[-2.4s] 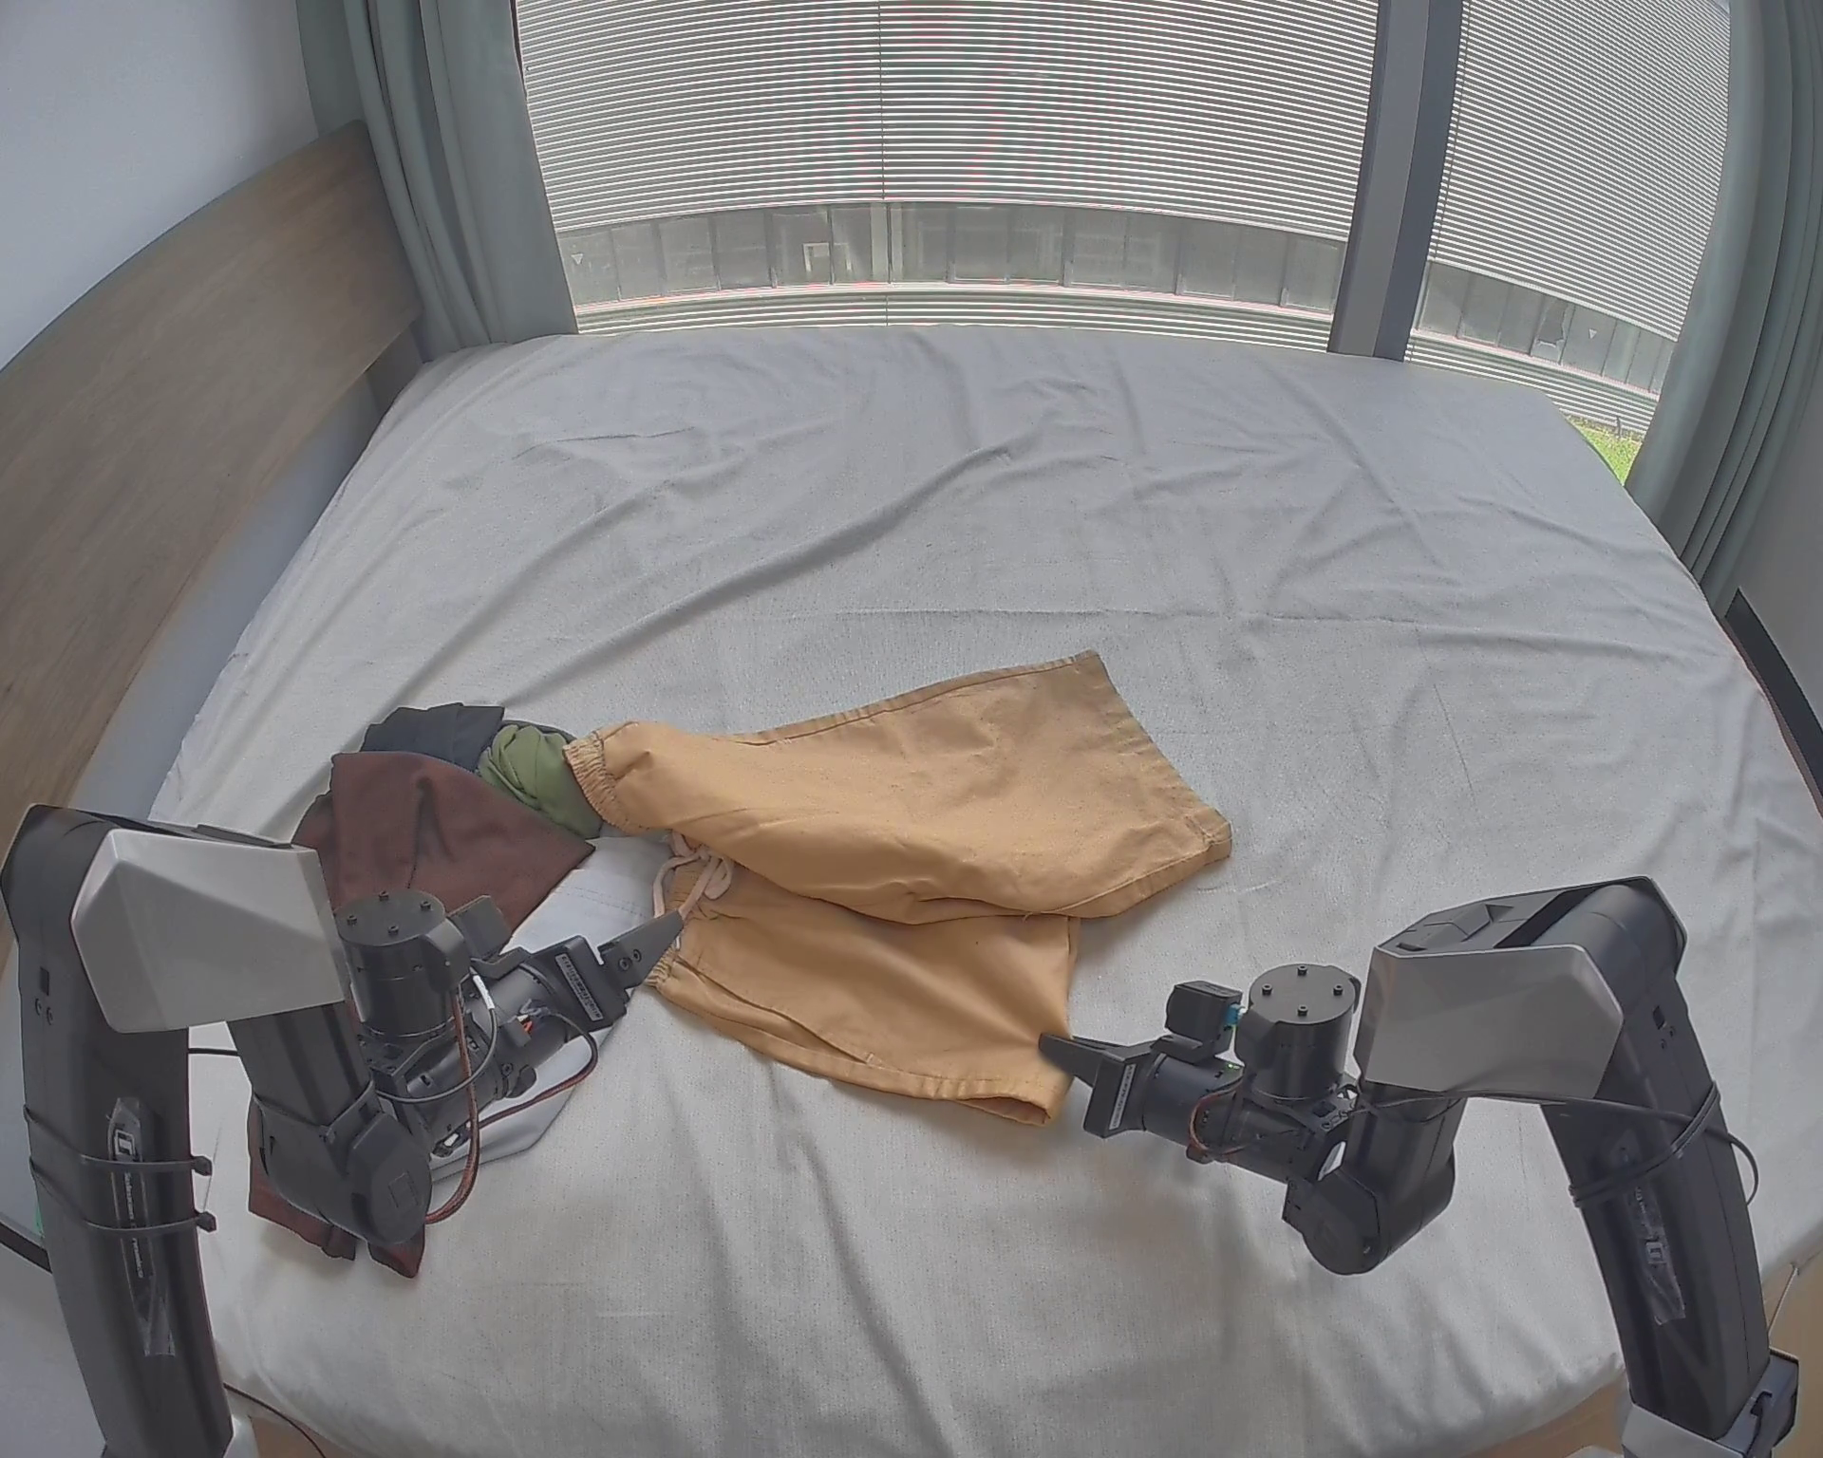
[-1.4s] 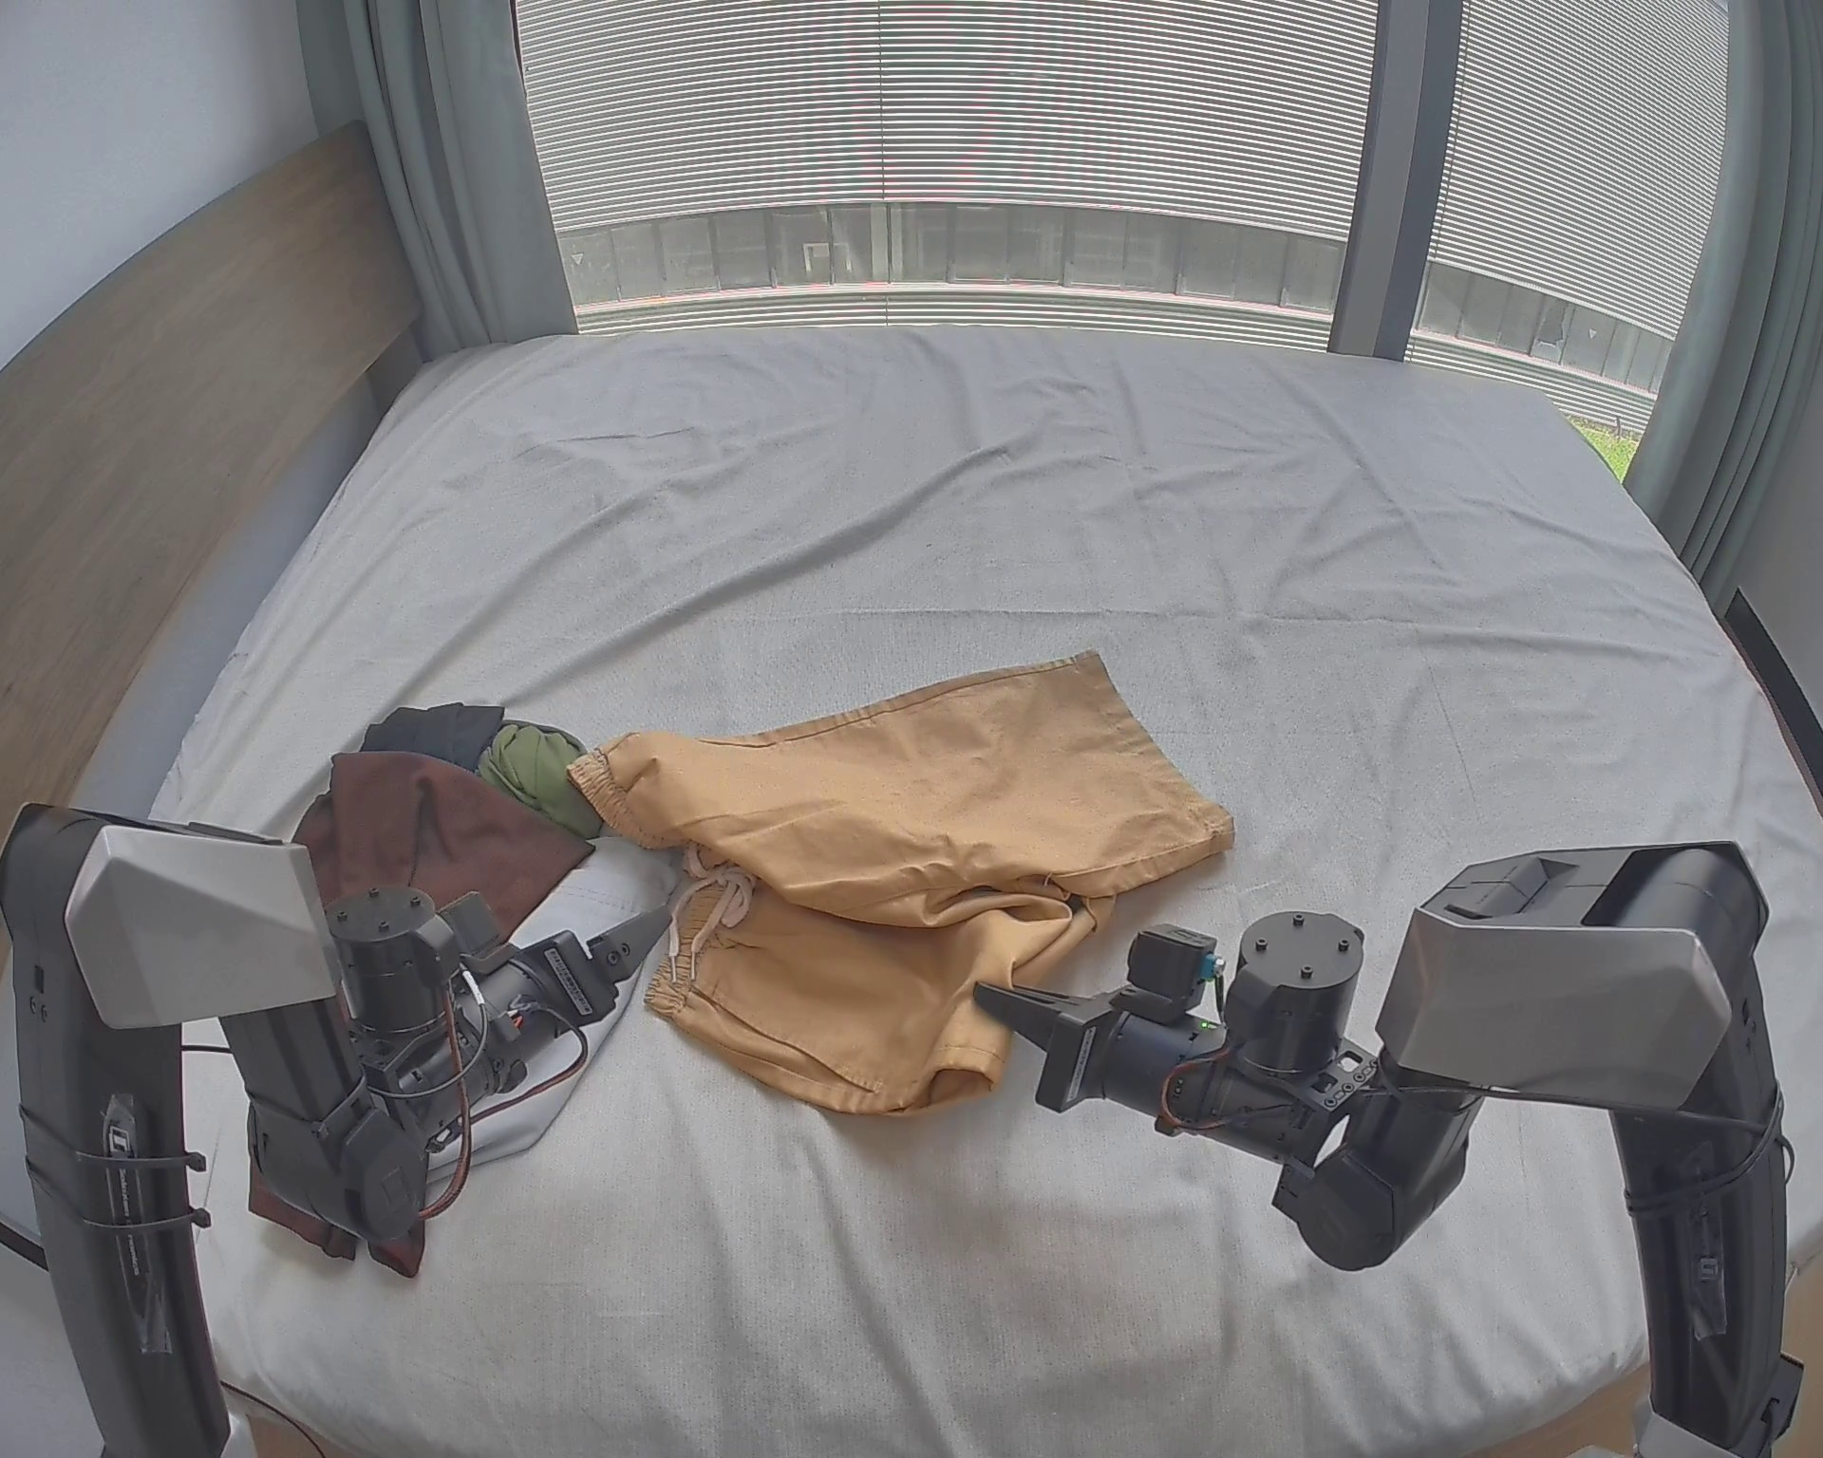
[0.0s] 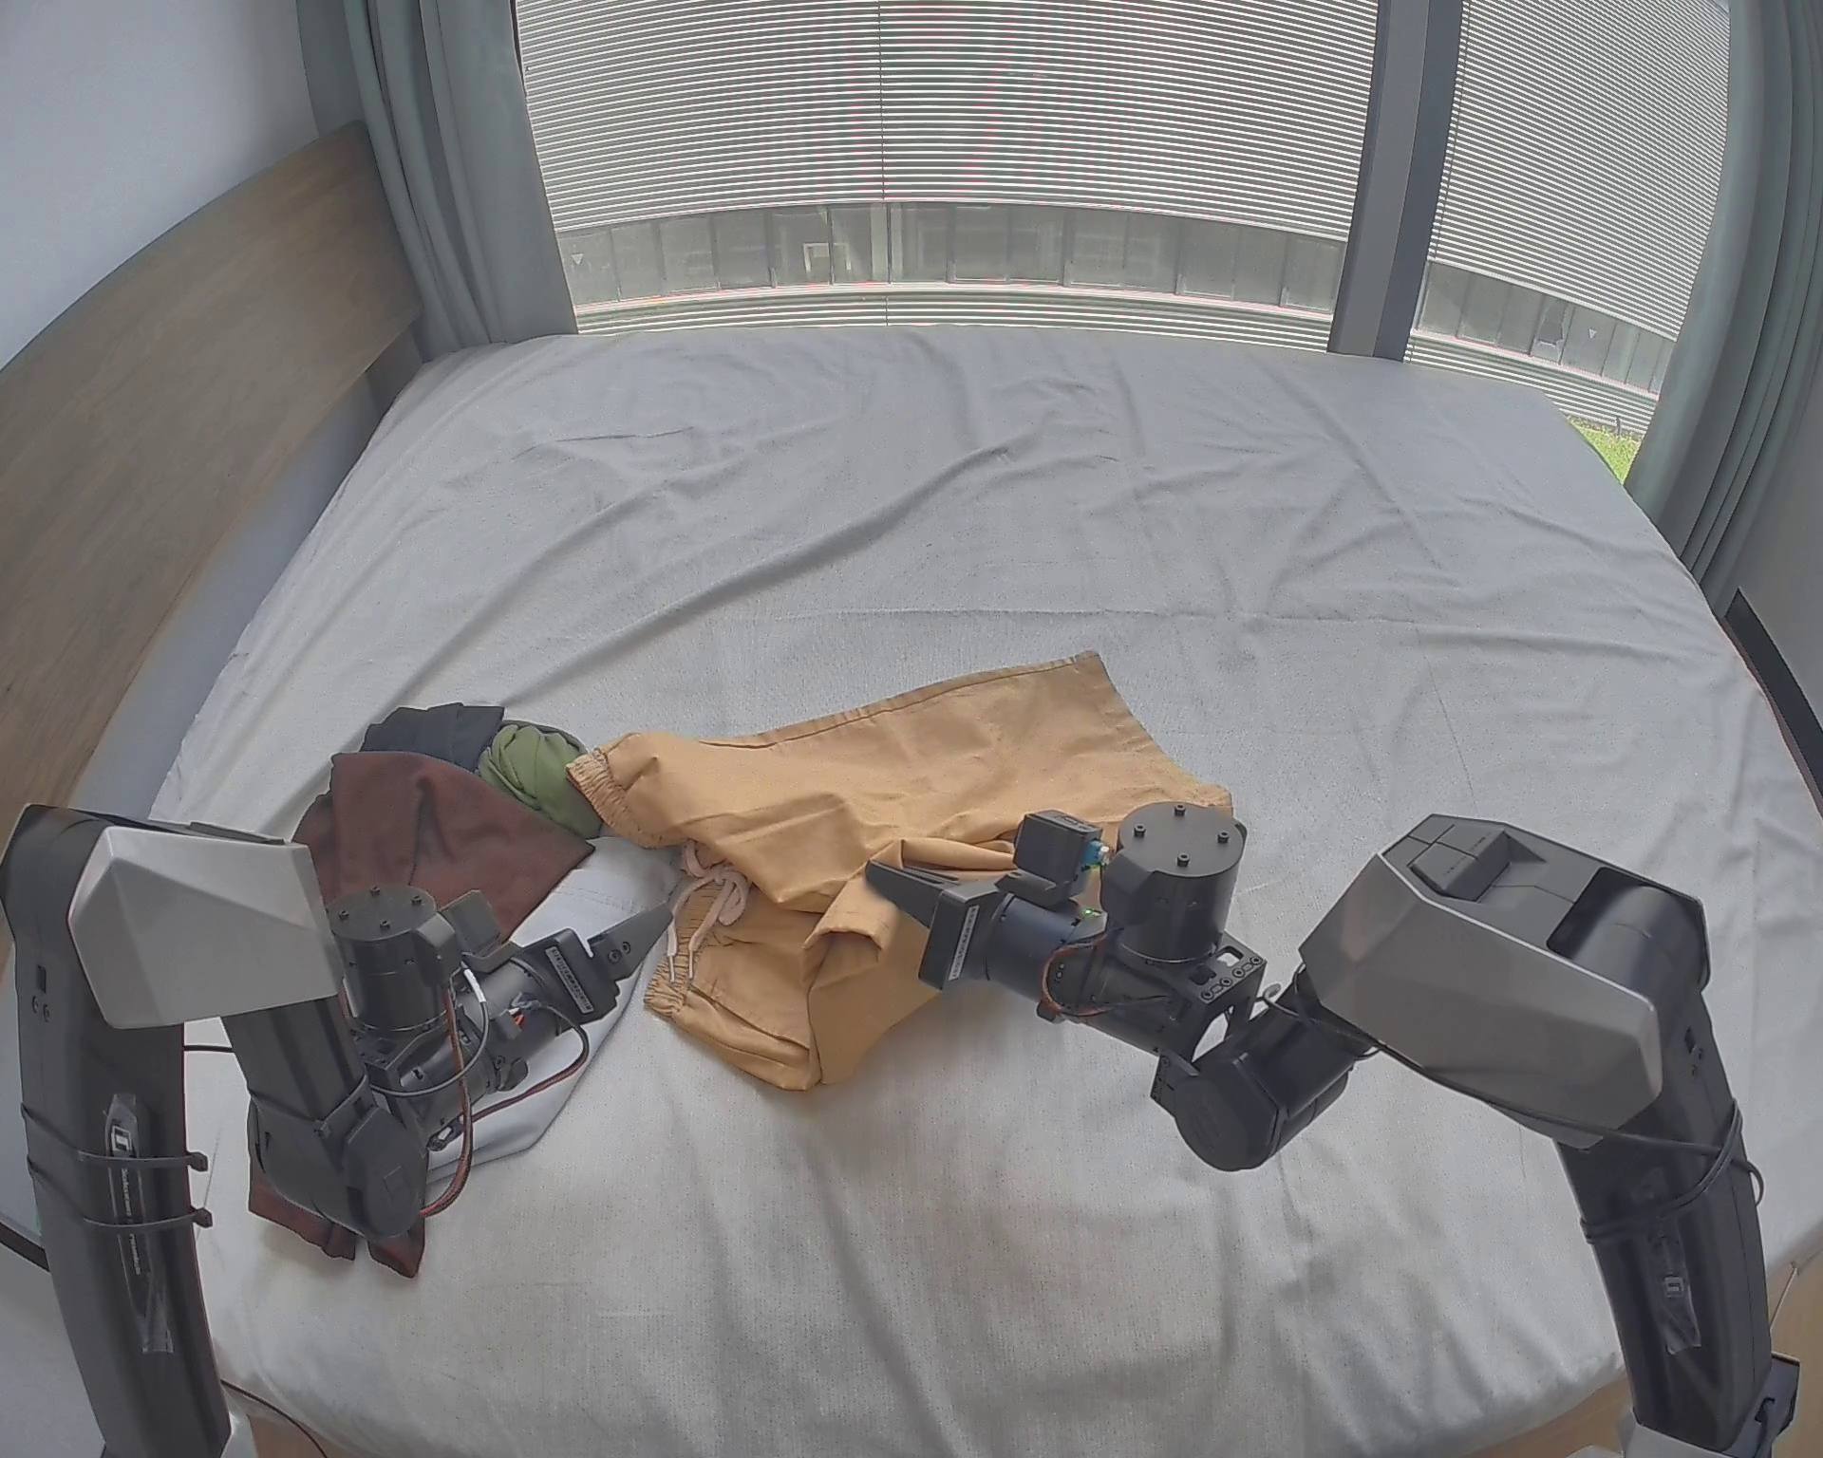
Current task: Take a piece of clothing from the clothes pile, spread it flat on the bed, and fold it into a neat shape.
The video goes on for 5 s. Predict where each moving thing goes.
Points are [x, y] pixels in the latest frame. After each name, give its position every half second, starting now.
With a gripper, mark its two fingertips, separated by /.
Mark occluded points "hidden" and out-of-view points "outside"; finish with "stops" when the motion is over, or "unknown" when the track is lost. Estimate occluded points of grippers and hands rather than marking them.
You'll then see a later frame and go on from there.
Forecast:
robot's right gripper: [872, 859]/[876, 858] [890, 831]/[894, 831] [855, 854]/[860, 853] [801, 879]/[900, 862] [858, 862]/[960, 846] [1065, 898]/[1163, 874] [1055, 958]/[1149, 909] [1044, 966]/[1136, 913] [1043, 962]/[1133, 906] [1069, 926]/[1096, 910] [1079, 945]/[1083, 942]

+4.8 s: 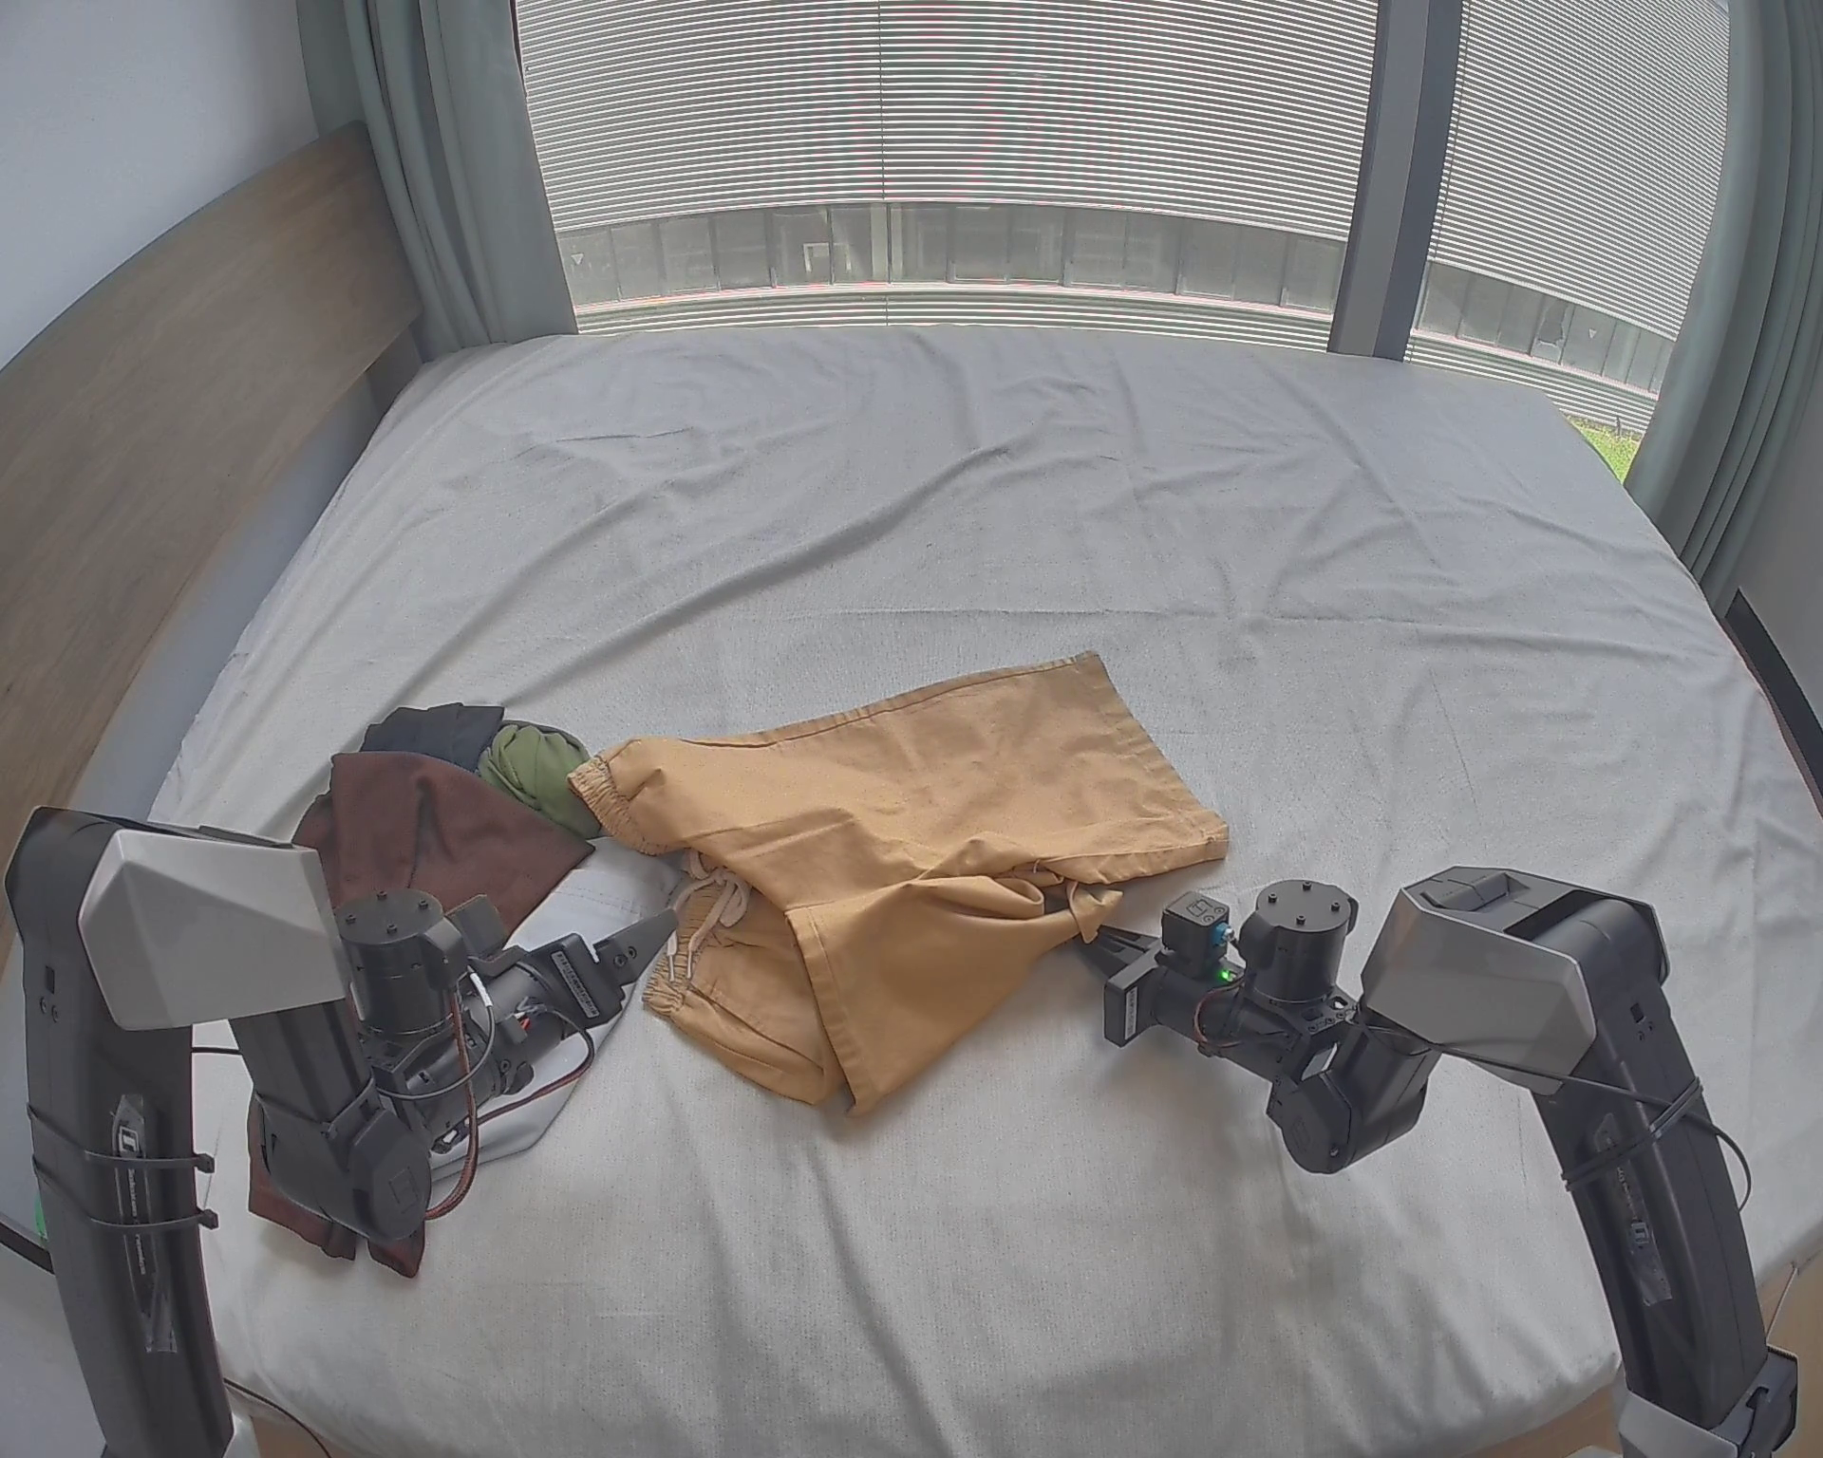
tan drawstring shorts: [900, 857] [900, 857] [900, 857] [900, 857] [900, 857] [900, 857] [908, 865] [917, 874] [928, 883] [941, 893] [949, 900]
robot's right gripper: [1078, 923]/[1083, 920] [1080, 966]/[1085, 963] [1042, 982]/[1130, 922] [1033, 953]/[1119, 892] [1074, 918]/[1079, 914] [1075, 939]/[1079, 935] [1077, 900]/[1082, 897] [1118, 832]/[1122, 830] [1204, 789]/[1208, 787] [1202, 761]/[1206, 761] [1192, 755]/[1256, 745]

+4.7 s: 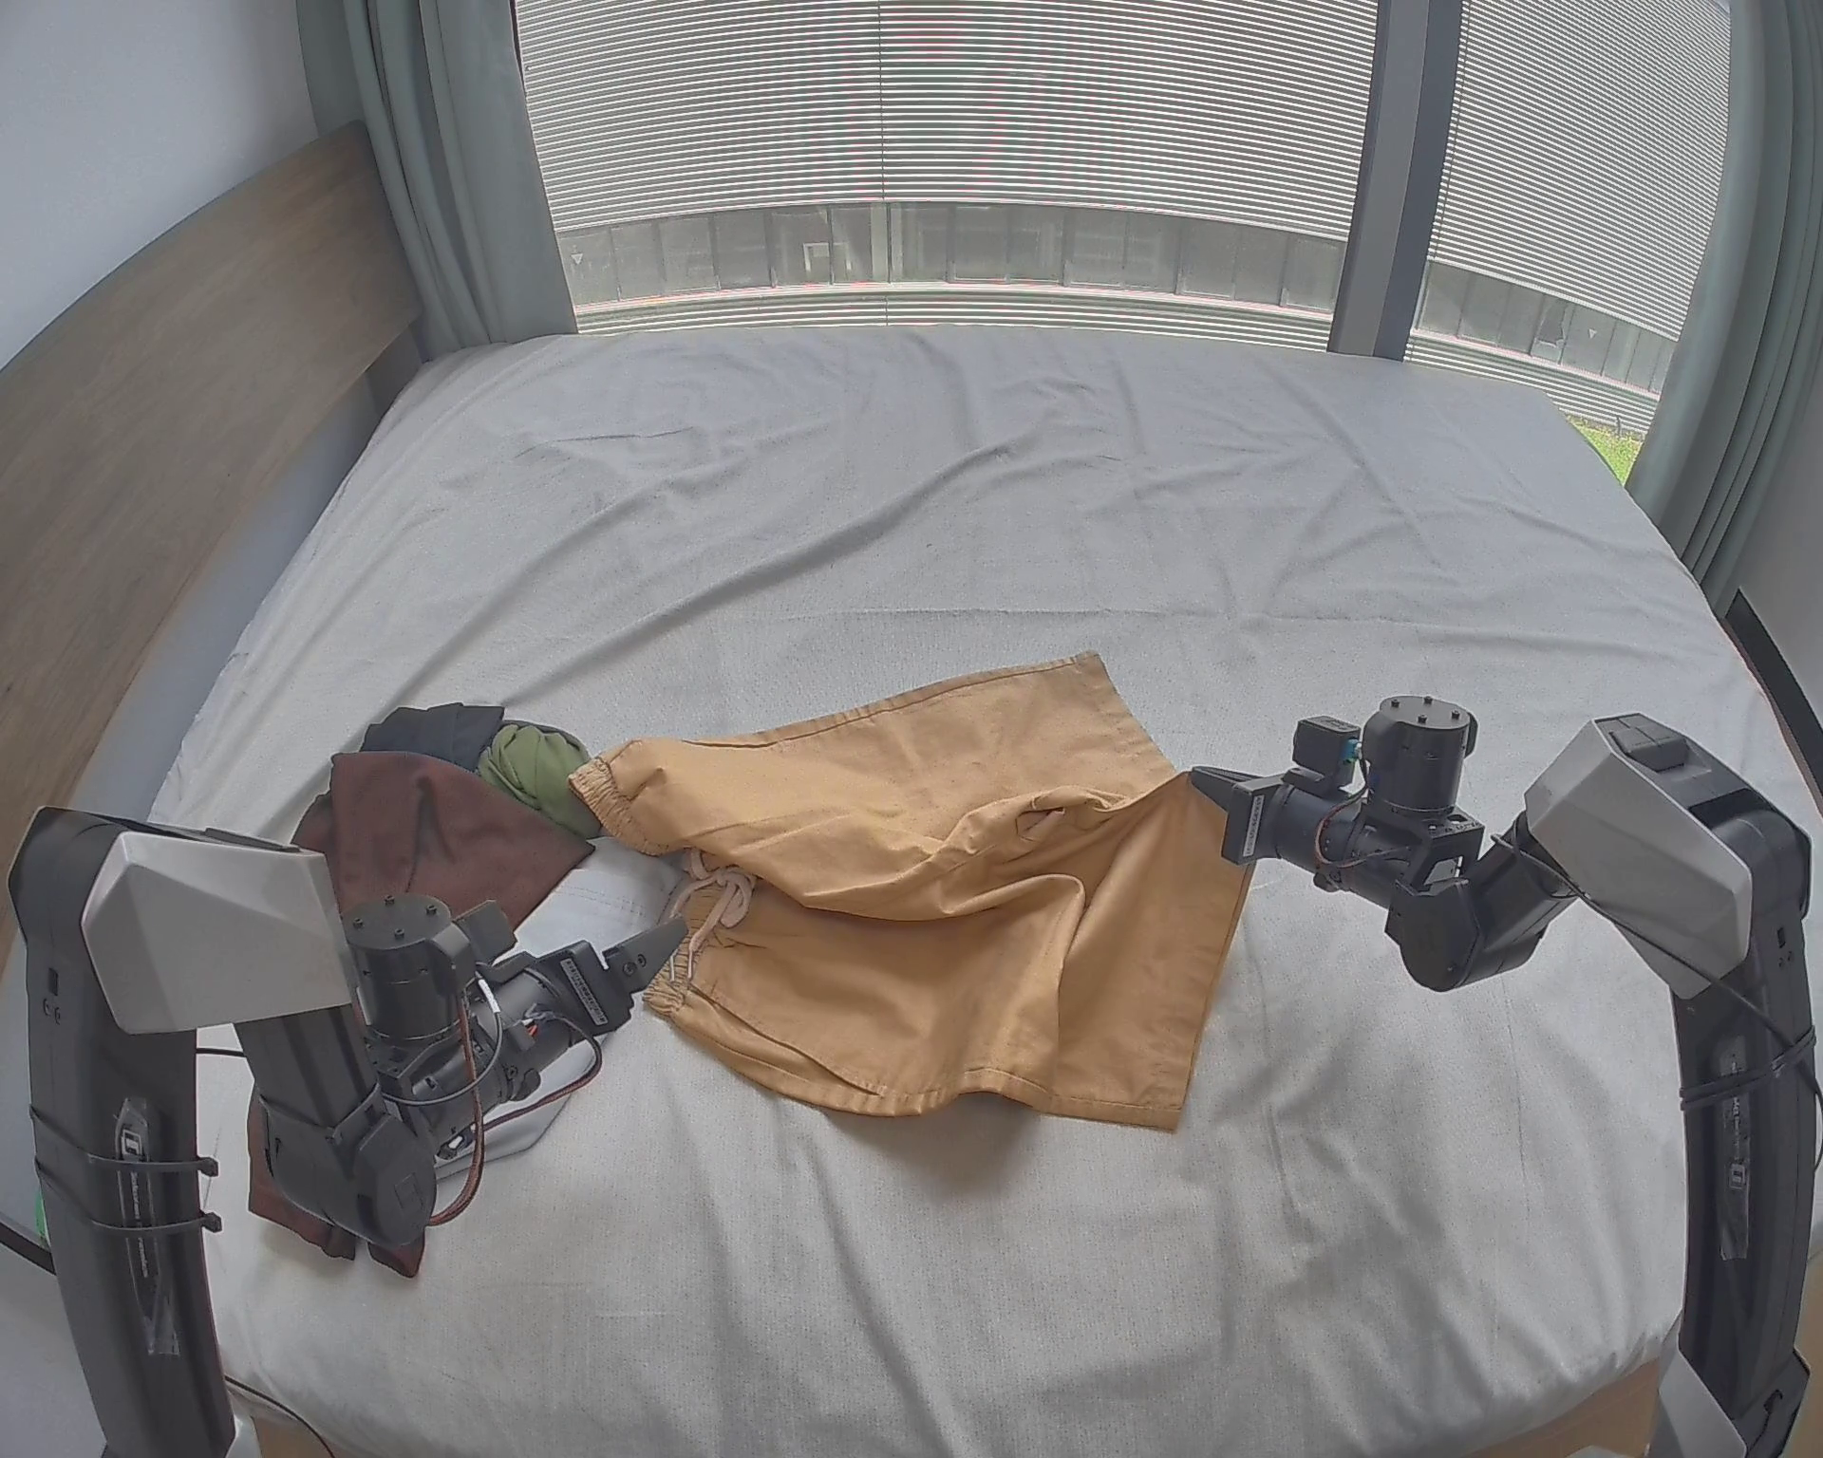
robot's left gripper: [590, 954]/[680, 922] [590, 961]/[680, 928] [605, 987]/[692, 949] [628, 991]/[708, 946] [656, 992]/[736, 948] [679, 989]/[685, 985] [612, 1020]/[618, 1016] [598, 989]/[605, 985] stops
robot's right gripper: [1198, 766]/[1202, 765] [1197, 752]/[1286, 740] [1197, 768]/[1285, 761] [1206, 761]/[1293, 756] [1208, 760]/[1294, 755] [1194, 820]/[1282, 811] [1153, 992]/[1242, 974] [1143, 1096]/[1228, 1077] [1106, 1118]/[1192, 1097] [1109, 1118]/[1175, 1104] [1145, 1114]/[1151, 1113]

